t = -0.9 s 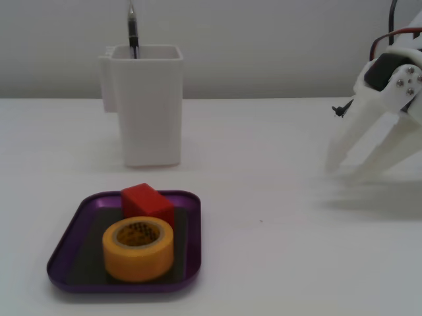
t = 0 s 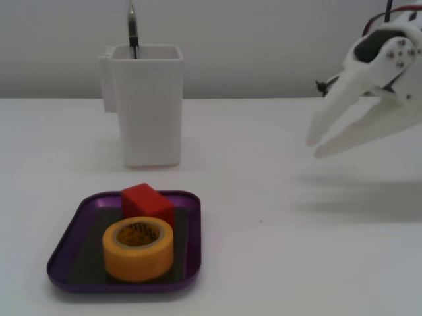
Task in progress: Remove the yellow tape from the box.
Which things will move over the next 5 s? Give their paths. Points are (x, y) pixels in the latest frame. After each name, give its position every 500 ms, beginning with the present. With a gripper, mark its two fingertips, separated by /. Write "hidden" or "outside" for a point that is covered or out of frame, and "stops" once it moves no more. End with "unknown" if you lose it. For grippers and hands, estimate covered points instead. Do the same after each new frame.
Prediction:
yellow tape roll: (138, 249) (138, 249) (138, 249) (138, 249) (138, 249) (136, 249) (145, 245) (153, 241) (132, 188) (198, 72) (237, 123)
white robot gripper: (310, 144)/(316, 155) (282, 120)/(292, 131) (183, 195)/(232, 205) (131, 239)/(191, 248) (123, 247)/(184, 255) (119, 227)/(176, 236) (140, 232)/(183, 243) (162, 236)/(189, 249) (144, 186)/(169, 204) (206, 69)/(233, 97) (244, 123)/(262, 146)

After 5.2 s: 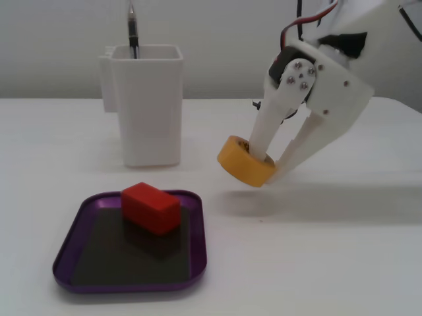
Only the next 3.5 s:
yellow tape roll: (247, 161) (245, 177) (243, 192) stops
white robot gripper: (255, 163)/(268, 182) (253, 132)/(278, 157) (251, 102)/(288, 131) (281, 126)/(314, 151) (314, 158)/(337, 177) (330, 168)/(336, 178) stops

